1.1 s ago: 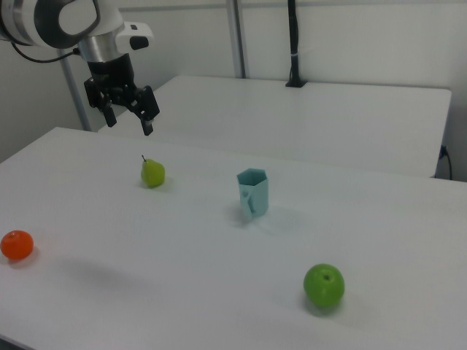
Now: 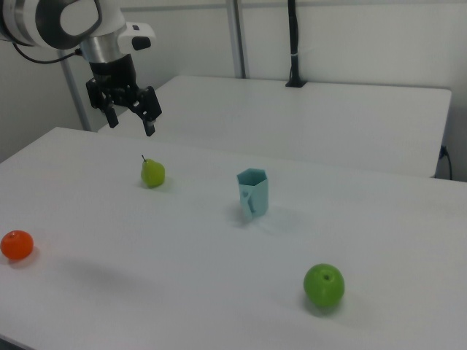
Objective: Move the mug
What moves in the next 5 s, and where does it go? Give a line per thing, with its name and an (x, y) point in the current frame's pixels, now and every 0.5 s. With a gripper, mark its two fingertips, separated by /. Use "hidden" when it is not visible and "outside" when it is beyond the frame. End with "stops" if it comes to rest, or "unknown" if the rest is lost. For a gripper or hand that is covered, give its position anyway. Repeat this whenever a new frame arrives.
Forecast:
light teal mug: (253, 192) (253, 192) (253, 192) (253, 192) (253, 192) (253, 192) (253, 192) (252, 192) (253, 190) (254, 186) (242, 156)
gripper: (150, 133)/(116, 126) (187, 141)/(157, 134) (228, 157)/(198, 151) (247, 175)/(219, 170) (254, 188)/(230, 185) (256, 207)/(233, 204) (258, 209)/(237, 207) (254, 209)/(240, 207) (251, 208)/(243, 208) (251, 208)/(243, 207) (249, 185)/(242, 185)

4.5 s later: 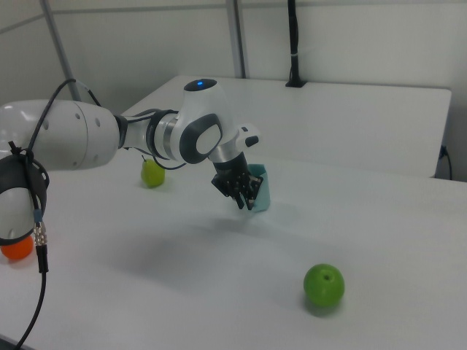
light teal mug: (255, 188) (243, 158) (230, 129) (194, 154) (156, 181) (160, 210) (166, 235) (166, 238) (166, 240) stops
gripper: (251, 208)/(243, 207) (250, 187)/(242, 187) (224, 150)/(215, 149) (170, 146)/(161, 145) (144, 197)/(135, 195) (152, 240)/(144, 238) (158, 261)/(150, 258) (159, 263)/(151, 261) (166, 265)/(144, 258) (158, 242)/(125, 232) (134, 176)/(101, 166)

